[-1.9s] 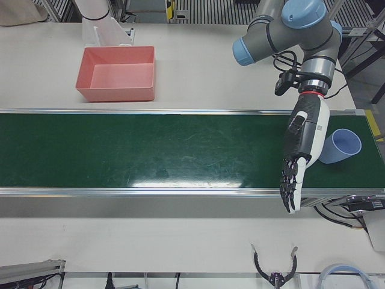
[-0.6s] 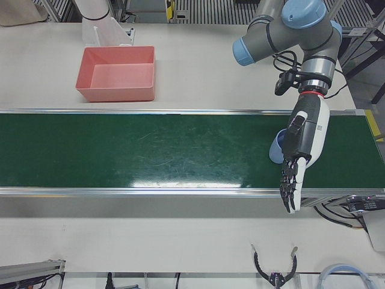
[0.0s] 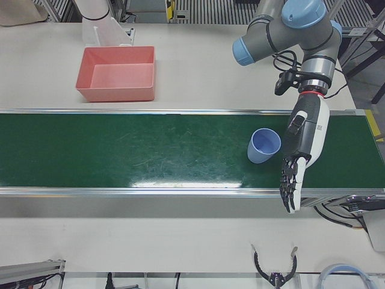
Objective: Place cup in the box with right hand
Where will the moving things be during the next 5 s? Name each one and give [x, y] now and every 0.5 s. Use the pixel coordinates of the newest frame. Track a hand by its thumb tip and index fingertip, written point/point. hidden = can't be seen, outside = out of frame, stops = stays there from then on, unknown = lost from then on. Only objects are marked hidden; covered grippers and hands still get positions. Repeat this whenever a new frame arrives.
blue plastic cup: [263, 146] [242, 145] [221, 145] [199, 145] [175, 145] [153, 144] [131, 144] [110, 144] [88, 144] [68, 144] [47, 144]

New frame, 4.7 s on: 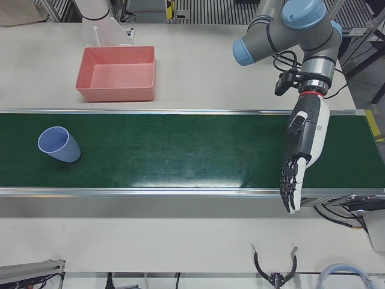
blue plastic cup: [59, 144] [37, 144] [17, 144] hidden hidden hidden hidden hidden hidden hidden hidden

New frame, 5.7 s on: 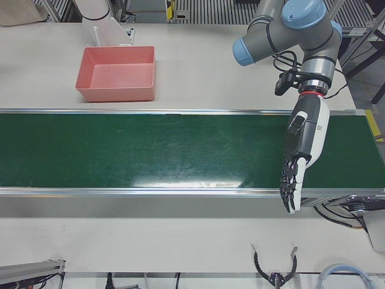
blue plastic cup: hidden hidden [20, 39] [56, 45] [82, 52] [104, 68] [121, 85] stops
left robot hand: outside outside [14, 26]/[21, 32] [51, 33]/[60, 40] [81, 40]/[89, 53] [94, 43]/[106, 67] [92, 41]/[104, 65] [69, 33]/[68, 42] outside outside outside

